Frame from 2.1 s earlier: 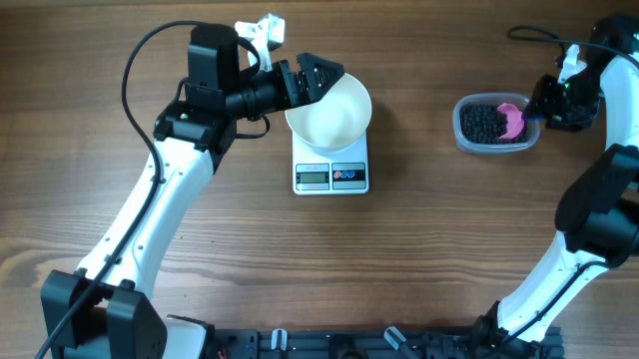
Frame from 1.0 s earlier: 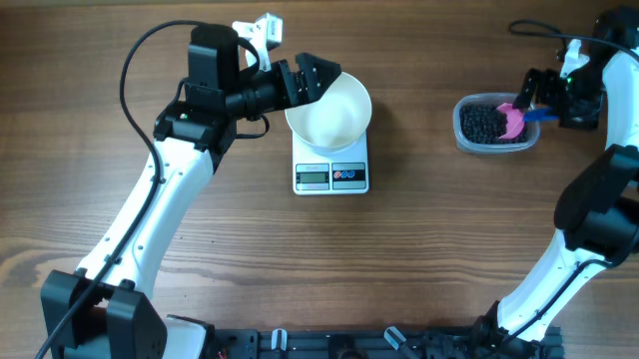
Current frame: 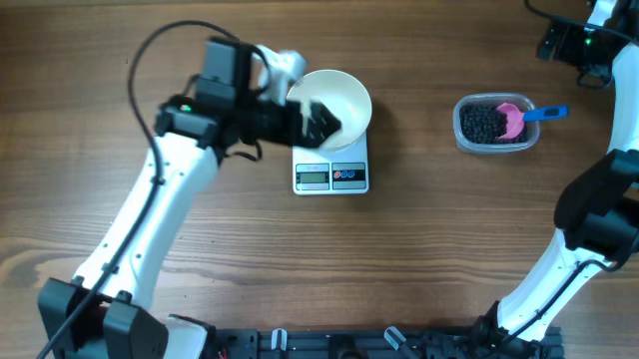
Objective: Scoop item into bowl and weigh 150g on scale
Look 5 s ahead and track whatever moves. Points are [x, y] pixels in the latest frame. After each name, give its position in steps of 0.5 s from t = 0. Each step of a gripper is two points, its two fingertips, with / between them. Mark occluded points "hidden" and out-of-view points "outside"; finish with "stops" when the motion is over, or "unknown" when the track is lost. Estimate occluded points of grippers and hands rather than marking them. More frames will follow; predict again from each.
robot's left gripper: [301, 119]/[341, 128] [345, 165]/[382, 193] [354, 185]/[385, 217] [347, 187]/[375, 221] [340, 186]/[367, 220] [338, 182]/[365, 217] [338, 179]/[365, 214] stops

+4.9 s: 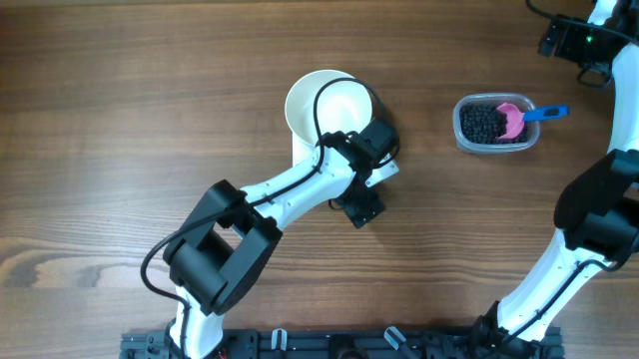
robot's left gripper: [337, 177]/[363, 212] [335, 171]/[361, 207] [337, 174]/[362, 210] [350, 176]/[381, 212] [271, 115]/[324, 126] [155, 105]/[202, 87] [156, 146]/[199, 127] [220, 55]/[257, 48] [319, 97]/[345, 100] [325, 120]/[345, 122] [338, 134]/[354, 137]

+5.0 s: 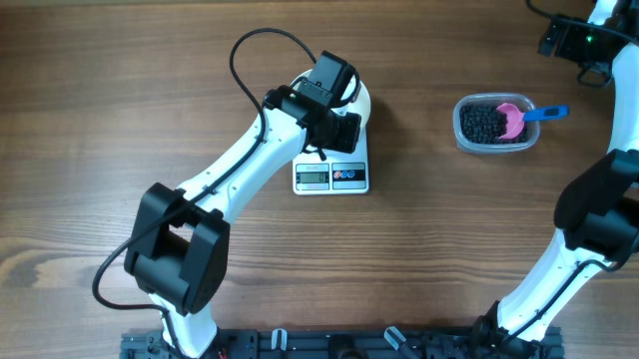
robot's left gripper: [338, 134]/[354, 137] [347, 140]/[362, 144] [328, 110]/[367, 119] [222, 102]/[270, 97] [201, 152]/[247, 148] [252, 145]/[296, 146] [249, 156]/[294, 156] [181, 146]/[224, 131] [168, 148]/[211, 130] stops

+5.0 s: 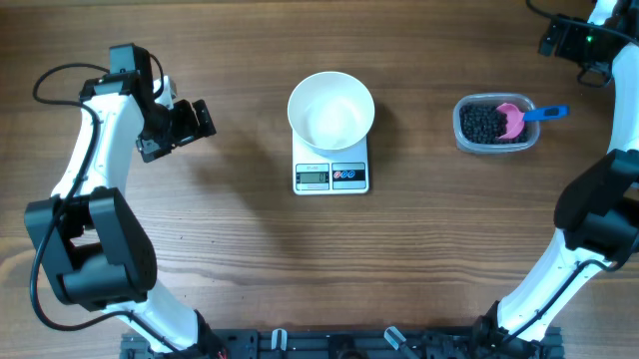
robot's left gripper: [168, 148]/[211, 130] [168, 148]/[211, 130] [168, 148]/[211, 130] [168, 148]/[211, 130] [168, 148]/[211, 130] [168, 148]/[211, 130] [168, 148]/[211, 130] [168, 148]/[211, 130] [168, 148]/[211, 130] [179, 117]/[219, 100] [263, 110]/[302, 123]

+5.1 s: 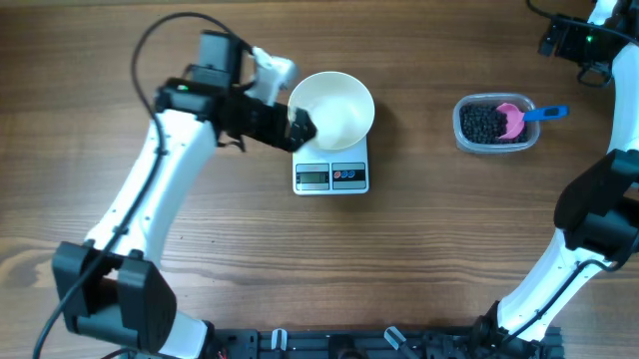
robot's left gripper: [277, 119]/[317, 135] [289, 179]/[331, 194] [276, 165]/[310, 193] [273, 148]/[295, 187] [279, 152]/[287, 196] [281, 148]/[283, 194] [281, 143]/[285, 189] stops
robot's right gripper: [542, 40]/[590, 55] [542, 40]/[590, 55] [542, 40]/[590, 55] [542, 40]/[590, 55] [542, 40]/[590, 55] [542, 40]/[590, 55] [542, 40]/[590, 55] [542, 40]/[590, 55] [542, 40]/[590, 55] [539, 56]/[587, 70] [572, 78]/[621, 95]

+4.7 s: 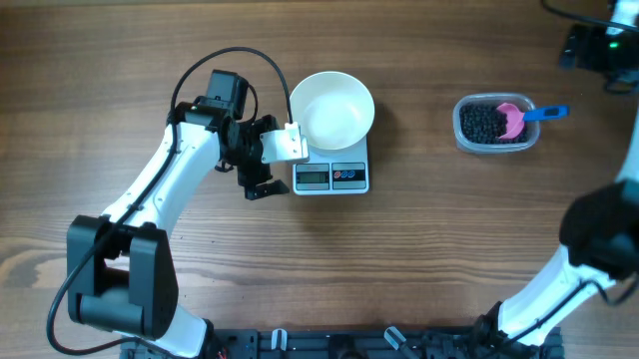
robot's right gripper: [567, 55]/[623, 68] [539, 100]/[581, 116] [513, 105]/[536, 115] [504, 104]/[523, 112] [510, 109]/[527, 116] [512, 109]/[533, 118] [516, 110]/[532, 117] [522, 111]/[528, 113] [525, 102]/[530, 104] [526, 107]/[527, 108] [548, 97]/[549, 97]

